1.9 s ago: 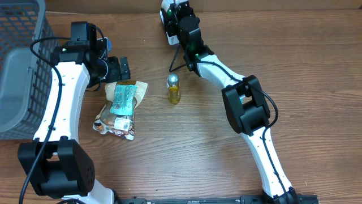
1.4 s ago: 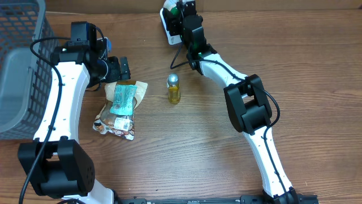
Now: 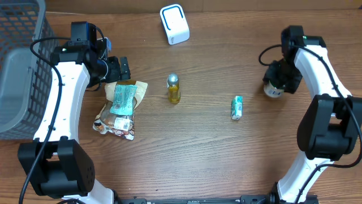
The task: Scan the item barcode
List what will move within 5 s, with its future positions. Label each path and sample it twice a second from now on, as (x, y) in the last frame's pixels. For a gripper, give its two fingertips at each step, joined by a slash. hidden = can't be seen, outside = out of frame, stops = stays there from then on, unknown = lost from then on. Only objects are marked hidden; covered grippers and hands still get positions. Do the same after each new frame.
teal tissue pack: (237, 108) (237, 108) (237, 108) (237, 108) (235, 107) (222, 106) (210, 108) (210, 107) (210, 107) (210, 108) (209, 75)
robot's right gripper: (268, 85)/(283, 91) (265, 89)/(290, 100) (248, 78)/(271, 86) (237, 101)/(250, 104) (234, 104)/(241, 106) (213, 100)/(222, 101) (208, 100)/(219, 101) (213, 103)/(220, 104) (213, 106)/(219, 107) (216, 108)/(216, 108) (216, 68)/(216, 68)

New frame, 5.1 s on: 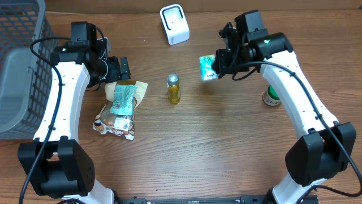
teal tissue pack: (209, 68) (178, 18) (173, 10) (177, 13) (176, 9) hidden (238, 71) (253, 98) (256, 103) (258, 104) (260, 104)
robot's right gripper: (213, 66)/(213, 66) (186, 19)/(186, 19) (177, 14)/(177, 14) (185, 16)/(185, 16) (178, 16)/(178, 16) (188, 2)/(188, 2) (243, 70)/(243, 70) (251, 93)/(261, 94) (244, 98)/(244, 98) (248, 103)/(248, 103) (250, 99)/(250, 99)

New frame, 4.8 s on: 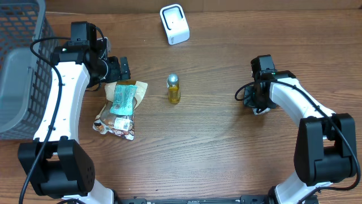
robot's right gripper: (254, 103)/(254, 103) (204, 79)/(229, 80) (186, 81)/(211, 79) (186, 81)/(211, 79) (186, 81)/(211, 79) (186, 81)/(211, 79) (186, 81)/(211, 79) (186, 81)/(211, 79) (186, 81)/(211, 79) (186, 81)/(211, 80) (187, 61)/(209, 60)

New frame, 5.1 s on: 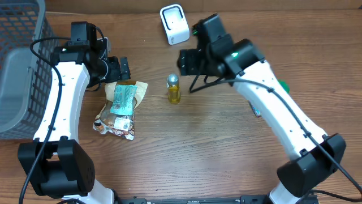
bottle of yellow liquid with silver cap: (174, 89) (174, 89) (174, 89) (174, 89) (177, 89) (185, 86) (193, 82) (200, 77) (204, 75) (203, 78) (203, 79)
robot's right gripper: (181, 64)/(203, 63) (161, 81)/(187, 76) (166, 84)/(184, 80) (166, 82)/(181, 80) (168, 83)/(179, 81) (198, 74)/(207, 74) (201, 69)/(212, 70) (194, 73)/(217, 73) (193, 66)/(214, 58) (196, 72)/(208, 67) (198, 73)/(208, 71)

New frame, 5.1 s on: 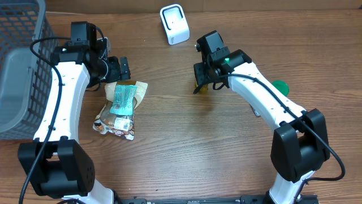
bottle of yellow liquid with silver cap: (203, 79) (203, 79) (203, 79) (203, 79) (202, 79) (210, 81) (207, 100) (205, 101) (199, 94) (183, 54) (167, 15)
robot's right gripper: (198, 75)/(211, 72) (190, 65)/(214, 60) (193, 74)/(212, 70) (197, 74)/(209, 71) (199, 69)/(207, 67) (219, 75)/(223, 77) (213, 90)/(216, 90) (212, 94)/(214, 94) (210, 82)/(214, 81) (175, 40)/(182, 34) (163, 20)/(168, 11)

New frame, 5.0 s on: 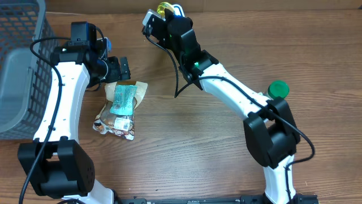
bottle of yellow liquid with silver cap: (167, 15) (173, 12) (173, 11) (173, 7) (171, 8) hidden (235, 85) (240, 85) (249, 84) (257, 83) (257, 84)
robot's right gripper: (163, 20)/(168, 11) (170, 19)/(173, 12) (167, 19)/(171, 12) (170, 13)/(174, 7) (171, 17)/(174, 11) (176, 11)/(182, 5) (231, 64)/(241, 63) (251, 70)/(260, 71) (257, 68)/(267, 69) (259, 76)/(269, 77) (248, 76)/(276, 76)

